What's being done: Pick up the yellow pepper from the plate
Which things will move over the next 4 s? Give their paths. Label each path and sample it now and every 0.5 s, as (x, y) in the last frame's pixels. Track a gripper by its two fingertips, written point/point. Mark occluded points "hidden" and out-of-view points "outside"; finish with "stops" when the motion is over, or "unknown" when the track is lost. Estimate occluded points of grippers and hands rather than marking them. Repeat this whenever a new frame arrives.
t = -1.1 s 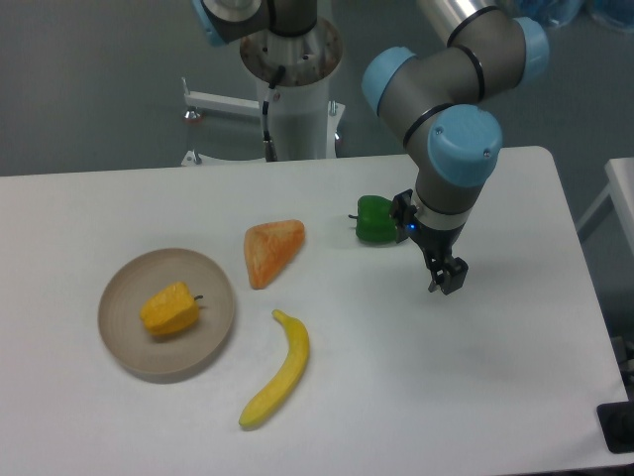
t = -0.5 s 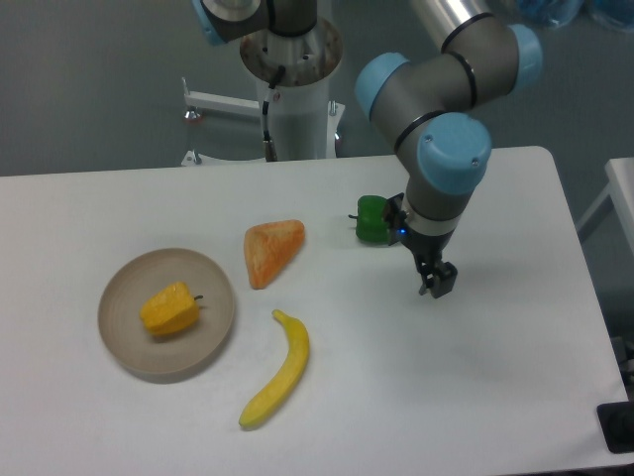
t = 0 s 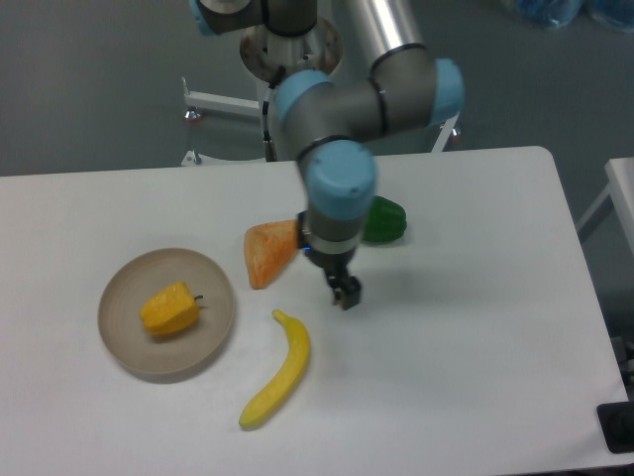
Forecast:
yellow bell pepper: (170, 309) (170, 309) (170, 309) (170, 309) (191, 300) (229, 284) (283, 268) (363, 255) (386, 258)
gripper: (339, 298)/(311, 253) (245, 301)/(221, 256) (191, 328)/(166, 287) (180, 324)/(157, 282) (169, 316)/(167, 312) (209, 286)/(206, 282) (288, 268)/(284, 264) (373, 256)/(369, 251) (394, 262)/(391, 257)

